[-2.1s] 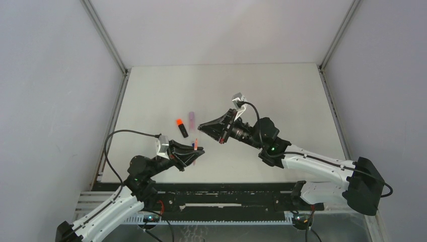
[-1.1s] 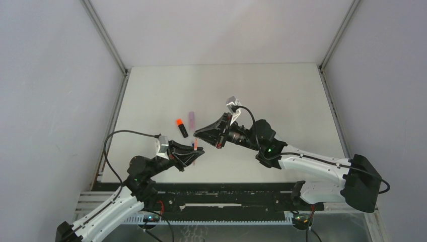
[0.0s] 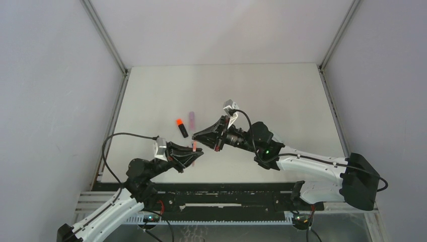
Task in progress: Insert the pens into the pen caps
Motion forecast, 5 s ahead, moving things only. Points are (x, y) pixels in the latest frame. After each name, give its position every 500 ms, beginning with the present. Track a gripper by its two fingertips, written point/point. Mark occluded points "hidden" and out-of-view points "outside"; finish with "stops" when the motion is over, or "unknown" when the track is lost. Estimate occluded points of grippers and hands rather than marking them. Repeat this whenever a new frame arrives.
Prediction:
robot's right gripper: (193, 136)/(193, 135) (191, 138)/(192, 137) (191, 138)/(191, 137) (192, 140)/(193, 140) (193, 143)/(193, 142) (196, 159)/(201, 148) (199, 147)/(204, 135) (189, 144)/(191, 137) (189, 144)/(190, 138) stops

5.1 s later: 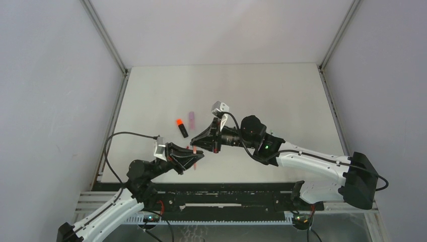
thin orange pen: (195, 156) (197, 162) (198, 165) (197, 160) (196, 155) (182, 147) (166, 138) (174, 135) stops
translucent pen cap: (193, 143) (195, 150) (197, 153) (195, 148) (194, 142) (179, 135) (161, 127) hidden hidden (168, 127) (168, 127)
robot's left gripper: (203, 152)/(203, 153) (205, 158)/(205, 159) (205, 165)/(205, 166) (205, 169)/(205, 170) (203, 156)/(204, 157) (186, 140)/(187, 140) (168, 137)/(169, 137) (176, 131)/(179, 130) (171, 126)/(179, 123) (151, 131)/(164, 125) (149, 137)/(164, 130)
robot's right gripper: (191, 143)/(191, 142) (193, 149)/(193, 148) (193, 157)/(193, 156) (193, 162)/(193, 161) (197, 161)/(200, 153) (222, 143)/(231, 131) (235, 141)/(247, 133) (240, 139)/(253, 132) (244, 136)/(257, 131) (263, 134)/(274, 134) (272, 139)/(281, 142)

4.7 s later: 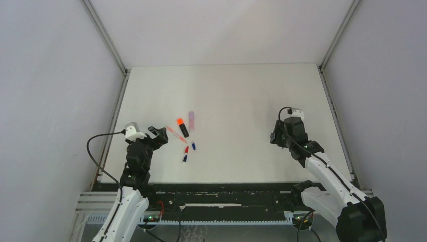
thin white pen: (277, 140) (277, 140) (277, 140) (277, 140) (277, 140) (277, 140) (274, 142) (268, 142) (260, 143) (240, 140) (219, 137)
robot's left gripper: (149, 135)/(164, 128) (148, 137)/(164, 130) (148, 137)/(163, 130) (148, 136)/(163, 130) (148, 136)/(164, 129) (148, 136)/(164, 129) (148, 135)/(164, 129) (148, 135)/(164, 129) (151, 134)/(165, 129) (184, 142)/(194, 141) (211, 140)/(218, 143)
robot's right gripper: (272, 136)/(281, 138) (271, 140)/(280, 143) (272, 139)/(280, 142) (273, 138)/(280, 141) (274, 135)/(280, 137) (274, 137)/(280, 140) (272, 141)/(277, 143) (269, 138)/(273, 139) (262, 138)/(262, 138) (238, 129)/(239, 129) (218, 128)/(219, 128)

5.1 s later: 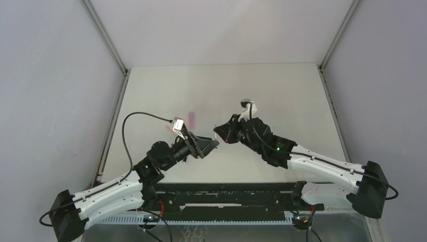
thin white pen: (216, 136) (214, 138) (212, 140) (178, 132) (160, 135) (155, 137) (154, 137) (155, 138) (173, 140) (194, 146) (195, 147)
blue pen cap: hidden hidden hidden (193, 146) (193, 146) hidden hidden hidden hidden (203, 129) (196, 130)
robot's left gripper: (212, 139)/(218, 142) (215, 140)/(217, 141) (216, 141)/(216, 142) (183, 128)/(184, 128) (161, 132)/(161, 132) (158, 133)/(159, 133) (157, 134)/(157, 133) (156, 134)/(157, 134) (177, 133)/(178, 133) (202, 144)/(202, 144) (202, 145)/(203, 146)
robot's right gripper: (216, 129)/(216, 129) (211, 132)/(211, 132) (211, 135)/(213, 135) (215, 138)/(224, 135) (197, 147)/(206, 144) (192, 146)/(197, 144) (192, 146)/(196, 144) (193, 144)/(195, 143) (207, 138)/(208, 138) (204, 125)/(205, 125) (195, 126)/(196, 126)

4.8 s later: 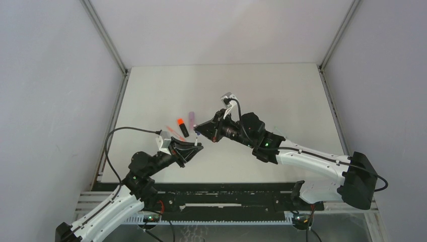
blue pen cap: (196, 130) (195, 130) (195, 132) (194, 134) (194, 136) (194, 136) (194, 137) (196, 138) (194, 139) (197, 142) (198, 143)
robot's right gripper: (196, 127)/(196, 126) (194, 127)/(195, 126) (193, 129)/(193, 128) (193, 130)/(194, 129) (193, 132)/(194, 132) (193, 132)/(193, 132) (193, 135)/(194, 134) (195, 137)/(196, 137) (201, 154)/(208, 144) (200, 143)/(207, 133) (196, 141)/(197, 138)

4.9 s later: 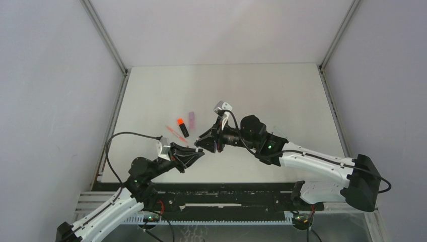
thin white pen: (196, 151) (197, 153) (198, 157) (199, 164) (199, 168) (199, 165) (194, 152) (181, 140) (169, 145) (179, 149) (181, 149)
blue pen cap: (197, 142) (198, 144) (199, 149) (199, 157) (198, 160) (199, 157) (196, 144) (181, 131) (168, 137) (179, 141) (179, 141)
robot's left gripper: (203, 151)/(204, 152) (204, 151)/(204, 152) (205, 157)/(205, 157) (206, 165)/(206, 166) (206, 170)/(206, 171) (204, 161)/(204, 162) (202, 156)/(202, 156) (185, 142)/(186, 142) (171, 147)/(172, 147) (171, 147)/(176, 144) (163, 130)/(173, 128)
robot's right gripper: (195, 141)/(198, 138) (196, 143)/(197, 142) (197, 149)/(198, 149) (197, 158)/(197, 158) (196, 165)/(196, 164) (199, 154)/(199, 154) (202, 152)/(204, 151) (217, 145)/(228, 136) (236, 139)/(250, 134) (246, 138)/(260, 134) (265, 137)/(277, 138)

